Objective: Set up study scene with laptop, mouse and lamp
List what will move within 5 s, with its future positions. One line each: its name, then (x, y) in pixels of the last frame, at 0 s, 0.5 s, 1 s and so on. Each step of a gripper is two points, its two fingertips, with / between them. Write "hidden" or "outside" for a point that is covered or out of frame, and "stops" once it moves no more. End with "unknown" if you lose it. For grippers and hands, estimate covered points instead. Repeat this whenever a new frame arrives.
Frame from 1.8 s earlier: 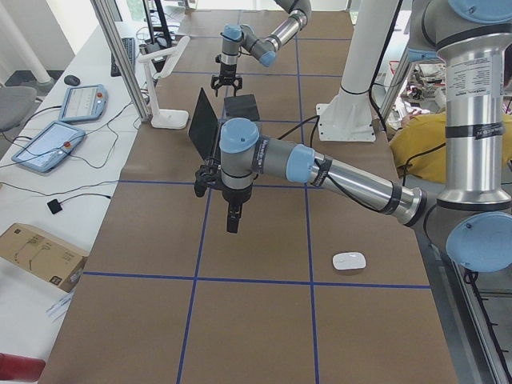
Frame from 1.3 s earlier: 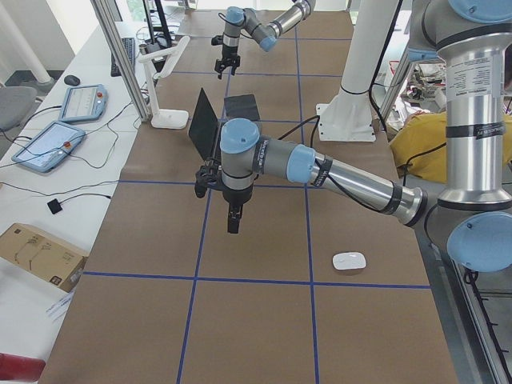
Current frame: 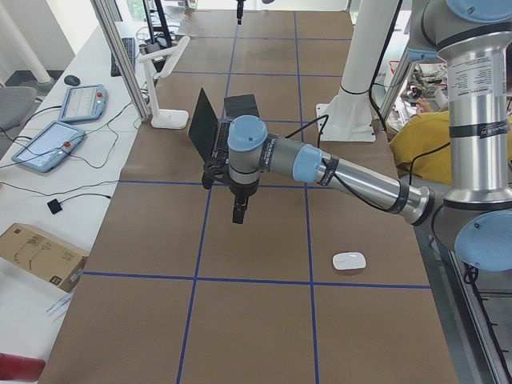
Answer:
robot's left gripper: (238, 222)/(244, 197) (263, 216)/(267, 190) (290, 231)/(293, 207) (318, 252)/(320, 227) (333, 263)/(333, 238) (334, 271)/(335, 245) (326, 267)/(328, 243) (327, 270)/(329, 247) (332, 270)/(330, 247) (343, 271)/(341, 249) (349, 278)/(347, 255)
robot's right gripper: (240, 25)/(241, 18) (243, 25)/(244, 17) (251, 21)/(252, 14) (262, 20)/(262, 13) stops

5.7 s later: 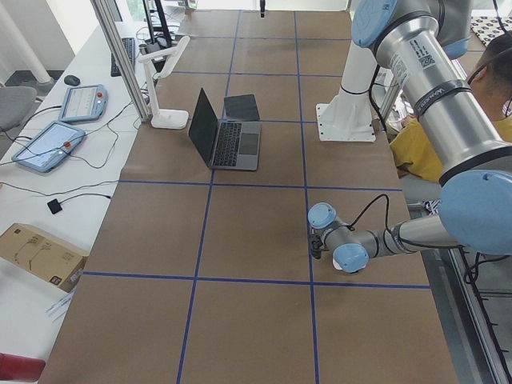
white computer mouse: (349, 261) hidden hidden hidden hidden hidden hidden hidden hidden hidden (273, 130)
robot's left gripper: (356, 269)/(352, 247) (360, 270)/(355, 248) (358, 269)/(354, 248) (358, 268)/(355, 250) (359, 266)/(356, 252) (358, 256)/(356, 241) (358, 229)/(355, 215) (346, 202)/(343, 189) (324, 178)/(322, 166) (302, 154)/(300, 143) (282, 138)/(281, 128)

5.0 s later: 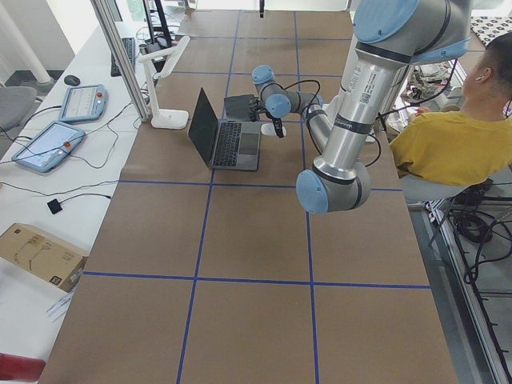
white computer mouse: (273, 130) (258, 117) (248, 107) (240, 101) (236, 101) (236, 103) (238, 107) (240, 111) stops
robot's left gripper: (282, 138)/(280, 128) (267, 124)/(266, 115) (255, 113)/(254, 105) (246, 107)/(245, 100) (241, 108)/(241, 101) (242, 109)/(241, 101) (242, 109)/(242, 101) (236, 107)/(237, 96) (226, 123)/(229, 109) (213, 147)/(221, 131) (192, 194)/(205, 175)

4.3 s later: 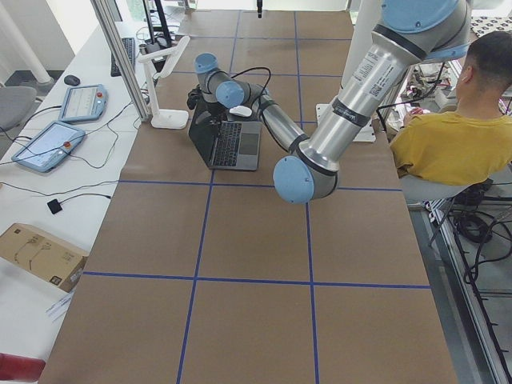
robot's left gripper: (219, 138)/(225, 122) (197, 175)/(209, 157) (193, 230)/(207, 208) (206, 272)/(219, 244) (206, 292)/(219, 263) (204, 290)/(217, 262) (204, 290)/(217, 261) (206, 290)/(219, 262) stops
robot's right gripper: (260, 19)/(260, 11) (258, 16)/(258, 9) (257, 14)/(257, 7) (259, 8)/(258, 1) (260, 7)/(259, 1) (260, 7)/(259, 0) (259, 7)/(259, 0) (259, 9)/(258, 2) stops

